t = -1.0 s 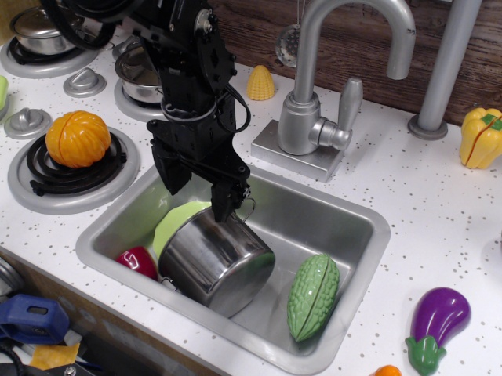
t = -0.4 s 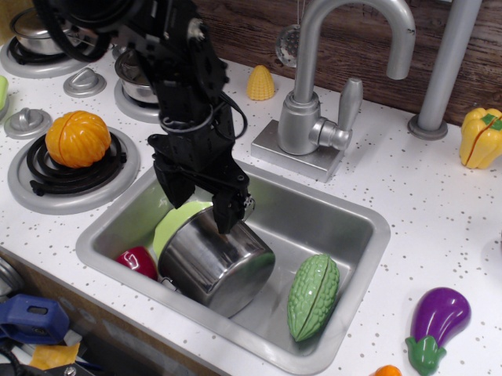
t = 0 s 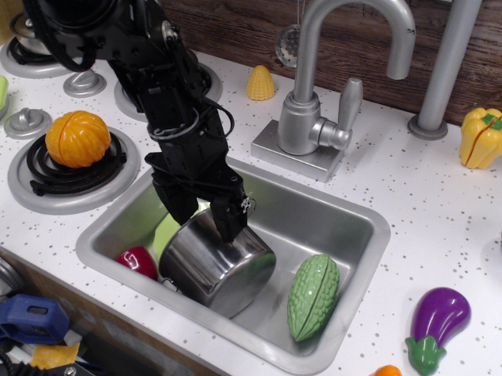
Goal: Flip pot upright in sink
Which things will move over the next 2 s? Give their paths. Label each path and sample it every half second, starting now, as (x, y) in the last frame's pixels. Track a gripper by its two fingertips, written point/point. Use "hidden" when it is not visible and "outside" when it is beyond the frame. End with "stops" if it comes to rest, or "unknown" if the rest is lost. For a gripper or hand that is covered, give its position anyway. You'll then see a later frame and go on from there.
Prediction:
stainless steel pot: (217, 262) (224, 264) (231, 266) (229, 265) (218, 259)
black robot gripper: (184, 224)/(228, 241) (193, 231)/(241, 244) (202, 238)/(254, 246) (222, 240)/(249, 248) (234, 238)/(246, 245)

